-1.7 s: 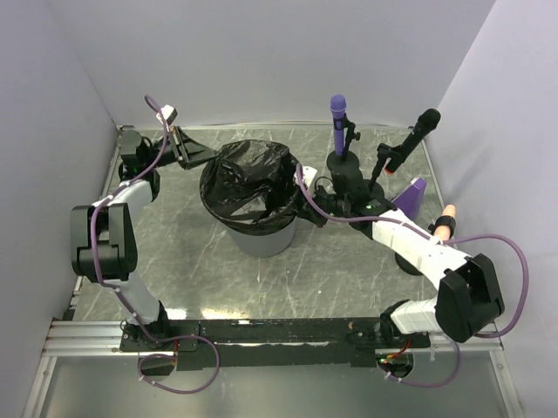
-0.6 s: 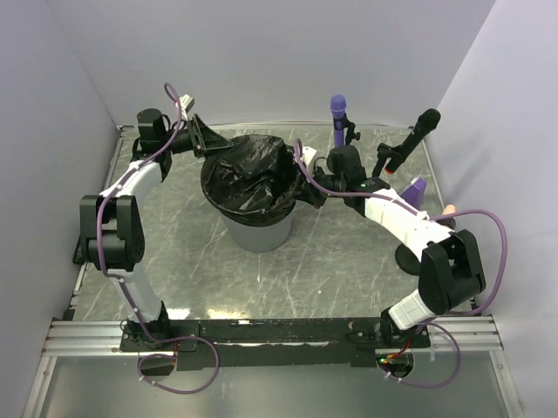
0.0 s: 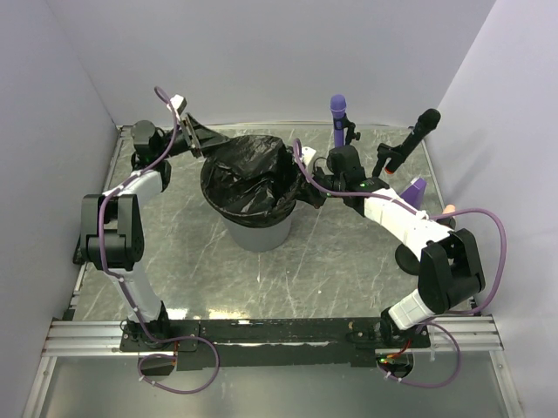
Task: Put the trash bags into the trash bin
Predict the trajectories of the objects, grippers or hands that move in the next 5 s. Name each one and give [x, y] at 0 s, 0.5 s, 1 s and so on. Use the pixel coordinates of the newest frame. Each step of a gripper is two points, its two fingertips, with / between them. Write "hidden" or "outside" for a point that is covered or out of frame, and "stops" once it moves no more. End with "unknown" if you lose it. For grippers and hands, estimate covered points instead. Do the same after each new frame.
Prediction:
robot's left gripper: [230, 143]/[229, 139] [218, 140]/[218, 138] [220, 138]/[219, 136] [203, 151]/[204, 145] [200, 167]/[200, 162] [204, 169]/[201, 161] [208, 169]/[206, 163] [209, 168]/[206, 161] [205, 163]/[205, 163] [205, 176]/[200, 165] [209, 175]/[207, 171]
robot's right gripper: [296, 197]/[296, 197] [295, 195]/[295, 195] [296, 195]/[296, 195] [299, 200]/[299, 200] [304, 205]/[311, 193] [309, 199]/[317, 186] stops

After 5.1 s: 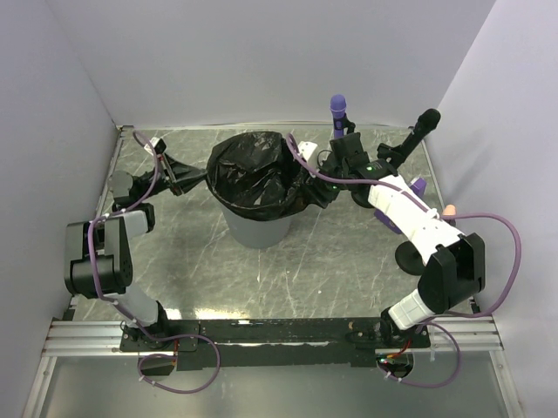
black trash bag: [257, 176] [256, 176] [255, 175] [255, 175] [255, 175] [256, 175] [258, 176] [259, 179] [260, 180] [260, 184] [261, 190]
robot's left gripper: [209, 174]/[208, 172] [201, 181]/[201, 181] [204, 185]/[200, 175] [205, 178]/[200, 168] [207, 171]/[206, 168] [207, 170]/[207, 170] [219, 192]/[219, 192] [221, 213]/[221, 213] [220, 216]/[220, 216] [213, 211]/[213, 211] [207, 226]/[207, 226]
robot's right gripper: [309, 201]/[316, 188] [309, 200]/[316, 187] [309, 200]/[321, 182] [313, 200]/[325, 182] [313, 201]/[326, 183] [315, 204]/[328, 186] [318, 206]/[331, 187] [314, 213]/[326, 195] [305, 228]/[316, 201] [313, 222]/[313, 222] [318, 244]/[318, 237]

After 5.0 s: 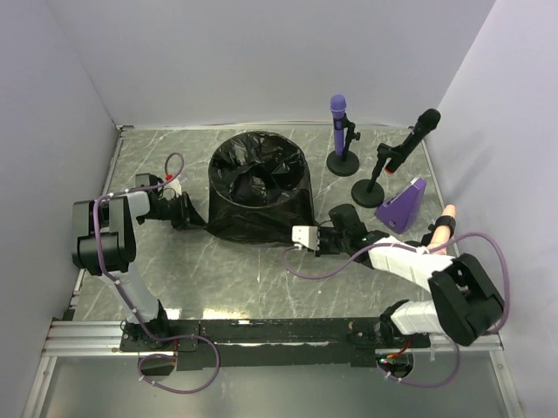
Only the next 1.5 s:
robot's left gripper: [207, 226]/[207, 226] [175, 202]/[186, 196] [174, 205]/[186, 203] [176, 211]/[189, 210]
robot's right gripper: [317, 242]/[317, 238] [320, 175]/[330, 151] [251, 188]/[253, 178] [267, 223]/[269, 215]

